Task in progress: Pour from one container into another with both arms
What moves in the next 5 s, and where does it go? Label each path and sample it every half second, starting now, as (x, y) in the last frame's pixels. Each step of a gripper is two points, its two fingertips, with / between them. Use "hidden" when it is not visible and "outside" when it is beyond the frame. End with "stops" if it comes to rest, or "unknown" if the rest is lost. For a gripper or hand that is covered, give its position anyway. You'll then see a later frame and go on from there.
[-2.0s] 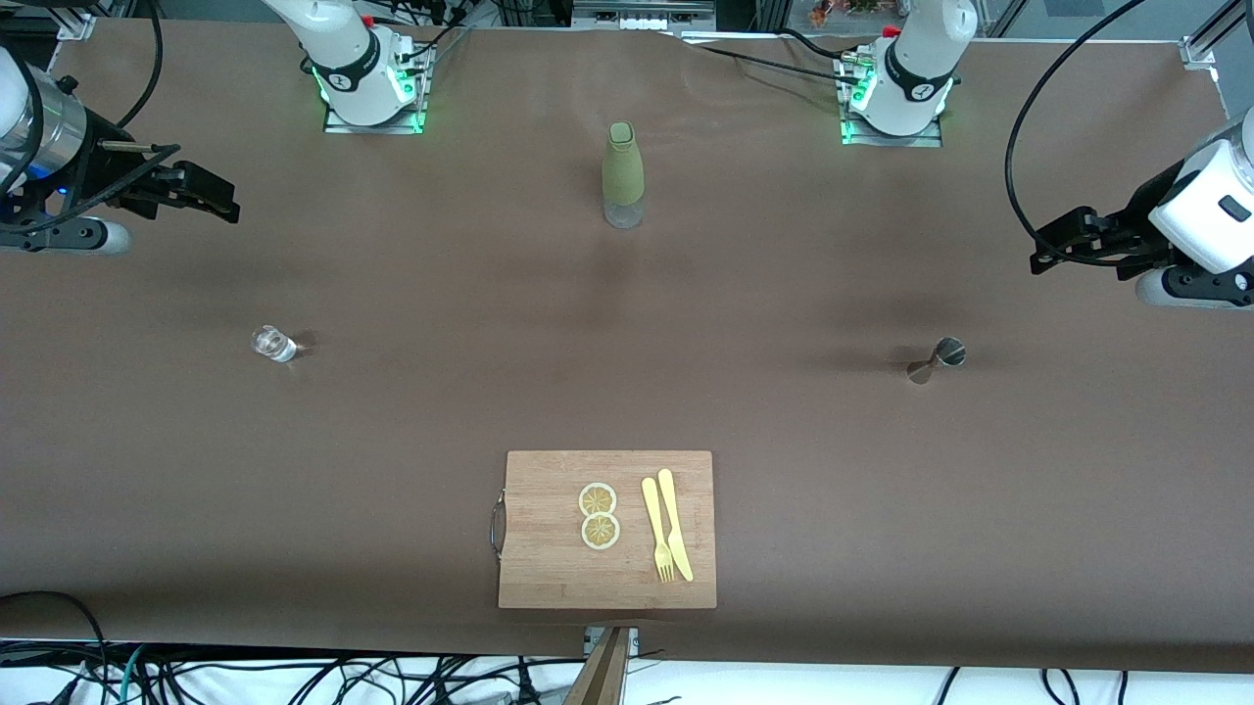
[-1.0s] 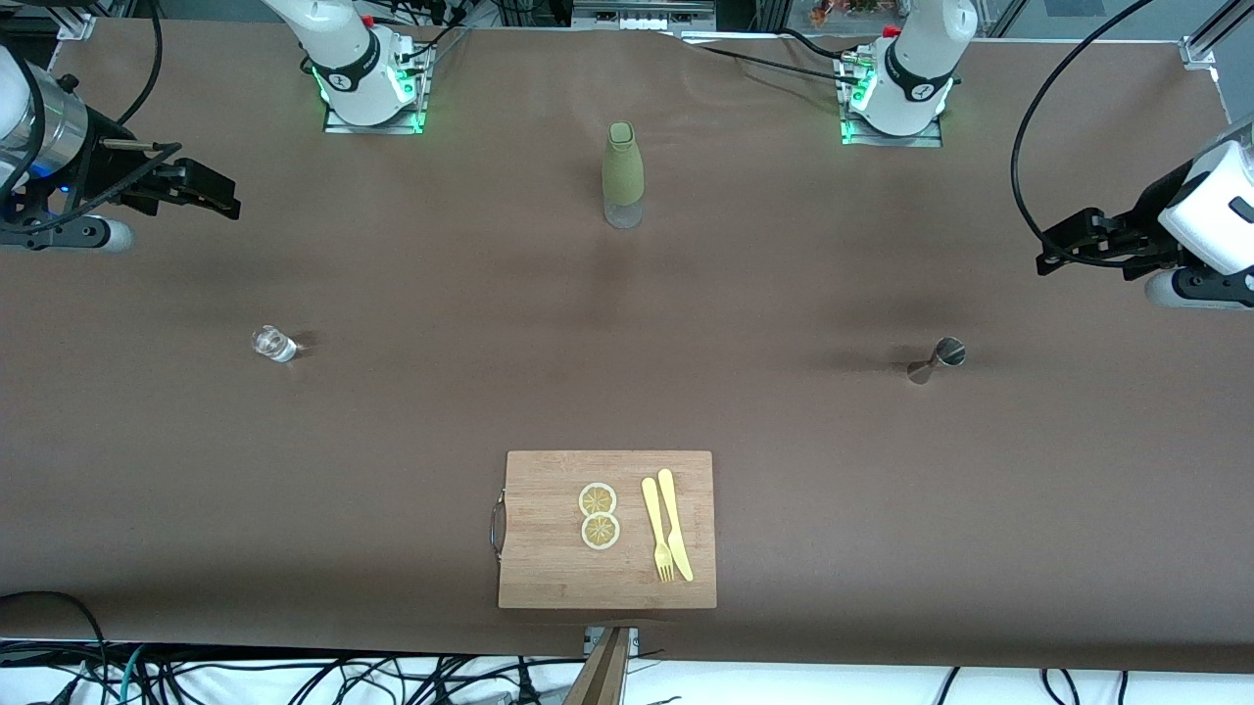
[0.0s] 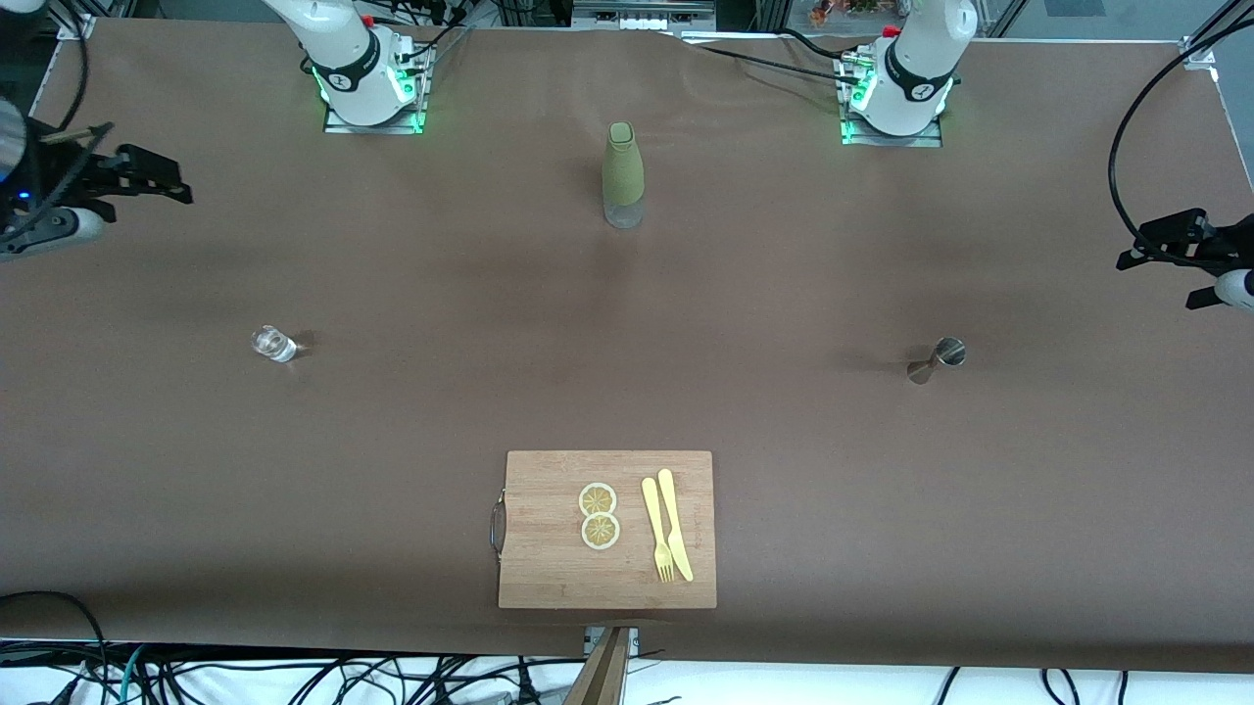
metal jigger: (937, 360) (937, 360) (937, 360) (937, 360) (937, 360) (937, 360) (937, 360) (937, 360) (933, 347) (928, 347) (857, 359)
robot's left gripper: (1121, 263)/(1186, 298) (1088, 269)/(1110, 323) (1035, 296)/(1039, 350) (983, 317)/(986, 369) (942, 339)/(950, 389) (927, 341)/(934, 391) (923, 341)/(929, 385) (926, 337)/(931, 380) (914, 347)/(916, 361) (910, 347)/(912, 361) (839, 358)/(839, 372)
robot's right gripper: (116, 214)/(186, 196) (92, 256)/(138, 209) (126, 301)/(142, 247) (173, 346)/(186, 293) (213, 372)/(233, 324) (248, 380)/(268, 333) (270, 373)/(287, 326) (282, 371)/(298, 324) (294, 370)/(309, 323) (306, 358)/(312, 338) (308, 355)/(312, 342)

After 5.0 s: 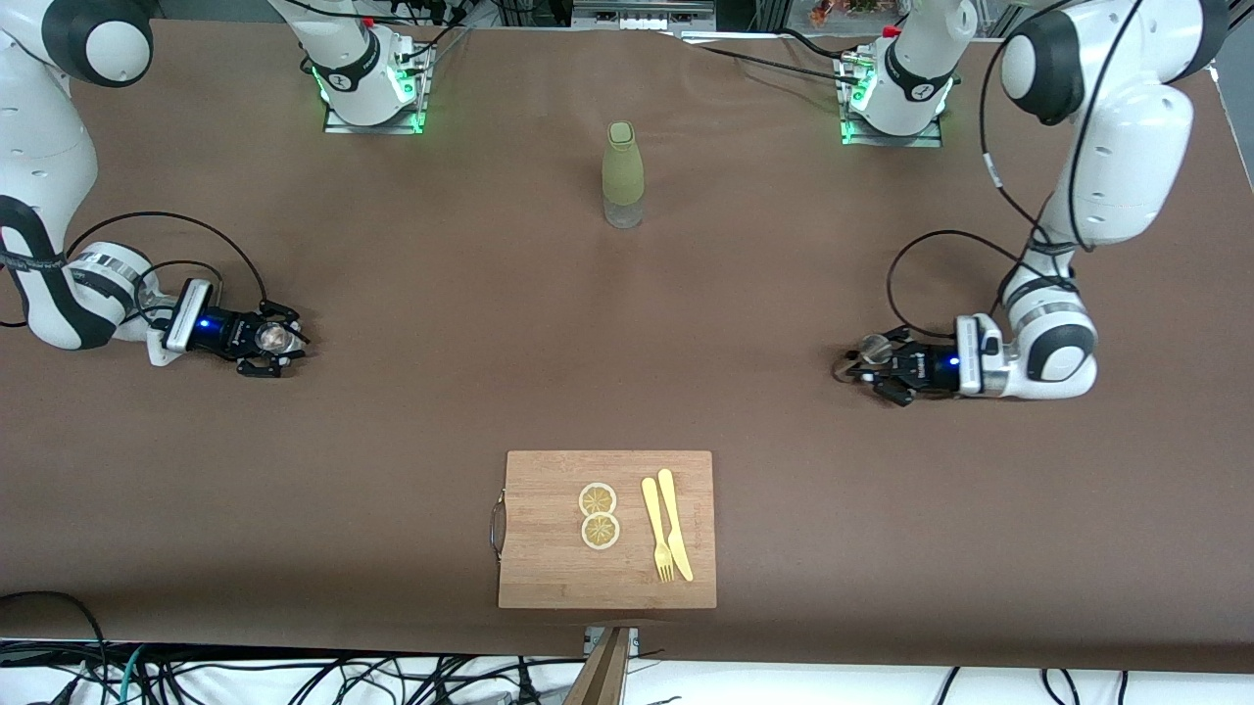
small clear glass cup: (278, 341) (286, 344) (310, 353) (338, 363) (383, 361) (410, 340) (438, 320) (458, 311) (462, 311) (463, 311) (474, 300)
metal jigger: (864, 358) (744, 364) (648, 360) (600, 350) (570, 349) (557, 347) (553, 345) (549, 343) stops
robot's left gripper: (844, 357)/(844, 372) (726, 360)/(725, 375) (633, 356)/(632, 372) (587, 349)/(587, 364) (557, 348)/(557, 363) (543, 347)/(543, 362) (537, 348)/(538, 362) (533, 347)/(534, 361) stops
robot's right gripper: (308, 355)/(312, 341) (315, 355)/(318, 346) (342, 363)/(344, 356) (374, 374)/(376, 366) (418, 368)/(418, 359) (450, 348)/(450, 339) (475, 330)/(475, 321) (492, 322)/(492, 313) (498, 321)/(498, 313) (498, 321)/(498, 313) (506, 312)/(506, 303)

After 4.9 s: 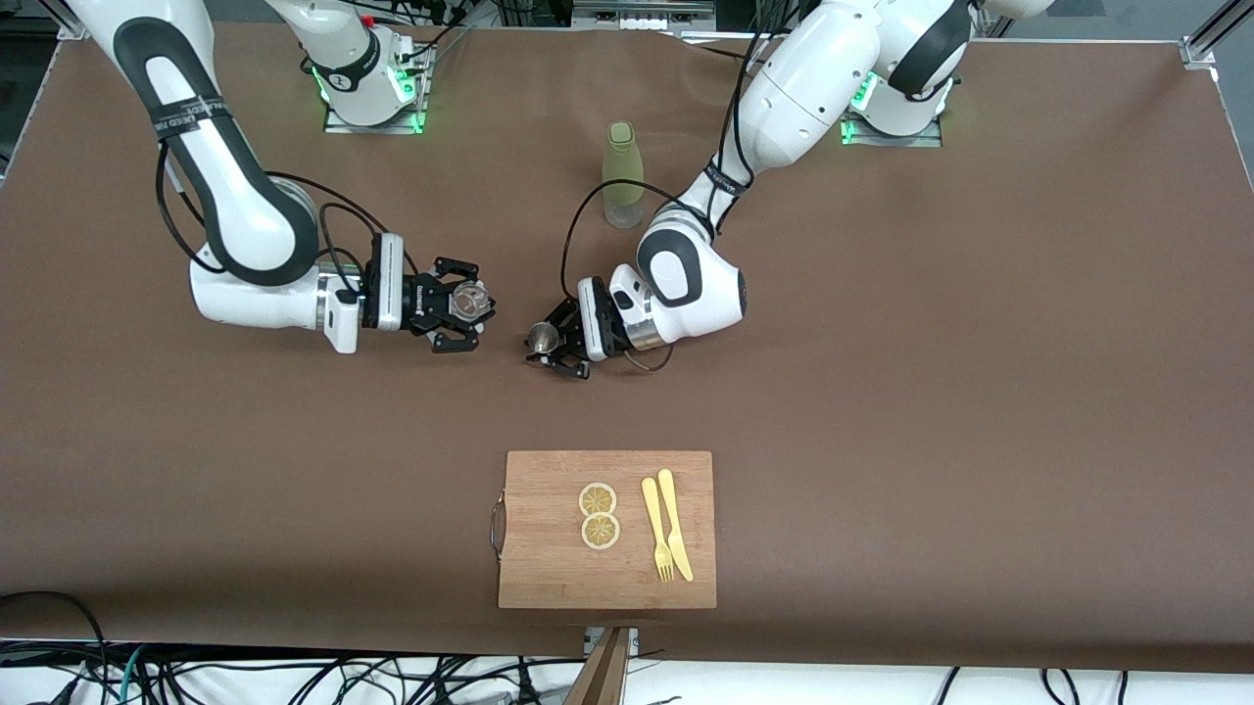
small clear glass cup: (470, 302) (488, 296) (494, 298) (503, 303) (505, 307) (507, 307) (504, 307) (437, 311) (376, 313) (349, 319) (335, 328)
metal jigger: (543, 343) (541, 343) (541, 343) (537, 341) (535, 339) (535, 339) (535, 341) (533, 345) (557, 366) (634, 375) (716, 382)
robot's left gripper: (526, 346)/(528, 358) (527, 345)/(529, 358) (527, 346)/(530, 359) (526, 345)/(529, 357) (524, 343)/(526, 355) (524, 344)/(527, 356) (523, 344)/(526, 356) (523, 350)/(525, 362) (541, 370)/(543, 383) (611, 383)/(612, 397) (691, 381)/(691, 395)
robot's right gripper: (503, 315)/(503, 306) (517, 310)/(517, 301) (522, 313)/(522, 305) (529, 318)/(530, 310) (529, 324)/(530, 316) (531, 324)/(532, 315) (529, 323)/(530, 315) (470, 326)/(471, 317) (414, 325)/(415, 317) (367, 334)/(369, 326) (369, 336)/(370, 329)

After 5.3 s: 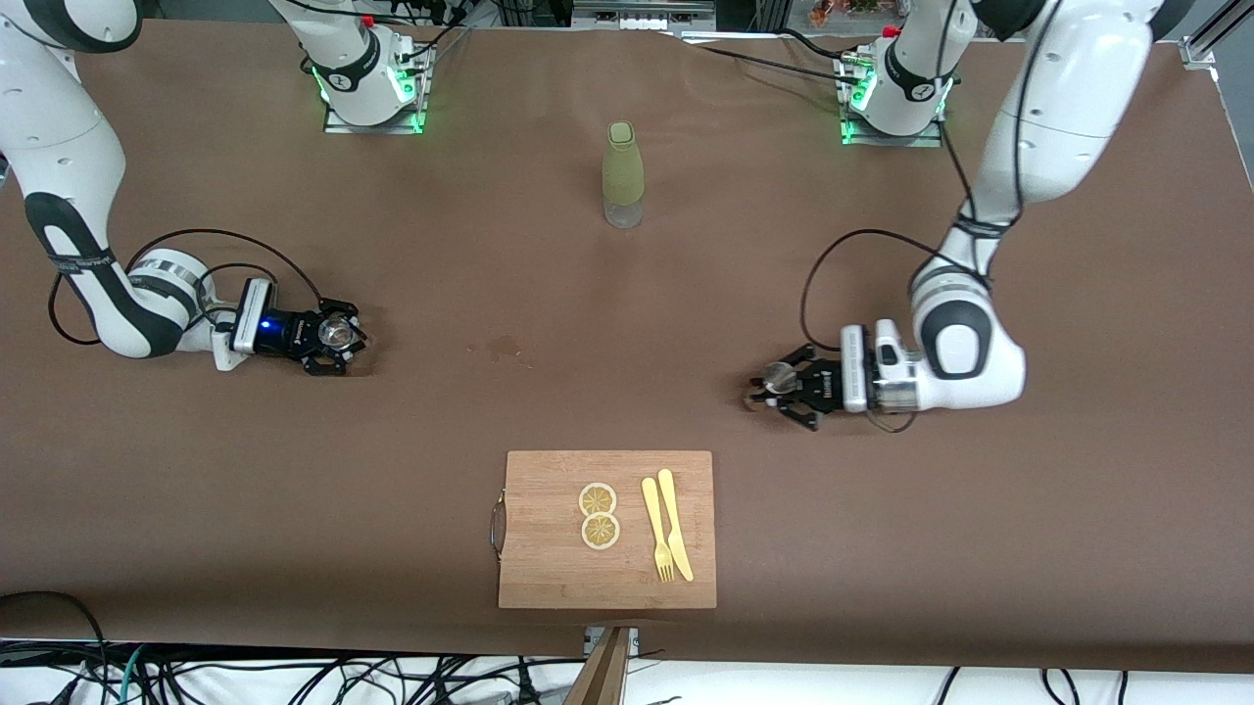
metal jigger: (770, 386) (866, 375) (937, 363) (958, 351) stops
robot's left gripper: (753, 385)/(753, 398) (850, 380)/(850, 393) (924, 363)/(925, 375) (943, 350)/(944, 362) (942, 346)/(943, 358) (941, 339)/(942, 363) (986, 334)/(987, 383) (1048, 323)/(1054, 379) (1006, 321)/(1030, 372) (1014, 321)/(1059, 371) (1075, 310)/(1148, 340)
robot's right gripper: (372, 345)/(373, 338) (375, 350)/(377, 343) (368, 361)/(373, 330) (329, 361)/(336, 315) (276, 357)/(282, 308) (228, 343)/(237, 289) (195, 325)/(216, 271) (160, 290)/(202, 246) (128, 251)/(197, 234) (69, 196)/(149, 194) (65, 207)/(141, 212)

